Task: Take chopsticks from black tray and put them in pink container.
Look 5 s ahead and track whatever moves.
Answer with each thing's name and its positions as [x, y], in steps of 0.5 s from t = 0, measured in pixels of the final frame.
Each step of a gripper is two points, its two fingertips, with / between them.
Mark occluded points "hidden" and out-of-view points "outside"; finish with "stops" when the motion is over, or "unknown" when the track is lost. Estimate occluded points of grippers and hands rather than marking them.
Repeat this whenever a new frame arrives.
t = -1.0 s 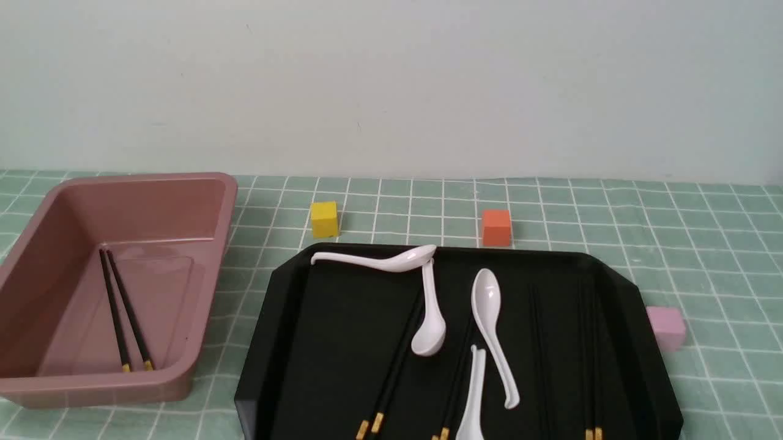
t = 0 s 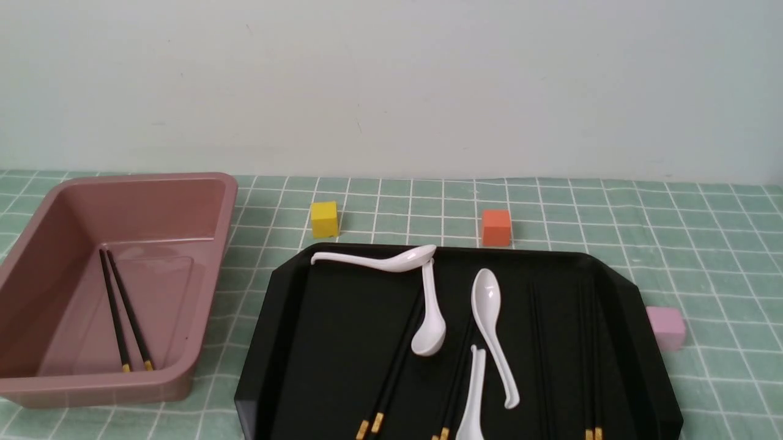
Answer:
black chopstick with gold tip: [390, 364] [390, 364] [390, 364] [390, 364] [390, 364] [390, 364] [390, 364] [390, 364] [374, 355] [290, 309] [206, 263]
black chopstick with gold tip: [400, 361] [400, 361] [400, 361] [400, 361] [400, 361] [400, 361] [400, 361] [400, 361] [383, 351] [298, 306] [213, 261]
white soup spoon: [429, 315] [429, 315] [429, 315] [429, 315] [429, 315] [429, 315] [429, 315] [429, 315] [432, 316] [443, 321] [455, 327]
robot's left gripper: outside outside outside/[60, 432] outside [100, 386]/[100, 385] outside [341, 415]/[382, 417] [367, 400]/[402, 414] [364, 415]/[396, 430] [363, 423]/[377, 428] [253, 318]/[270, 319]

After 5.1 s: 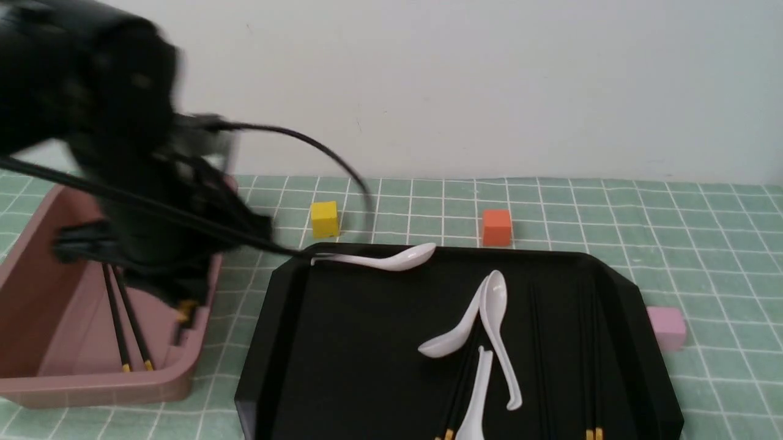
black chopstick with gold tip: [190, 254] [82, 286] [94, 309] stops
black chopstick with gold tip: [196, 252] [87, 283] [98, 310] stops
robot's left gripper: [186, 299]/[204, 297] [72, 323]/[87, 315] [81, 342]/[114, 327] [83, 340]/[83, 340] [151, 417]/[151, 417] [122, 385]/[122, 385] [48, 432]/[48, 432] outside stops

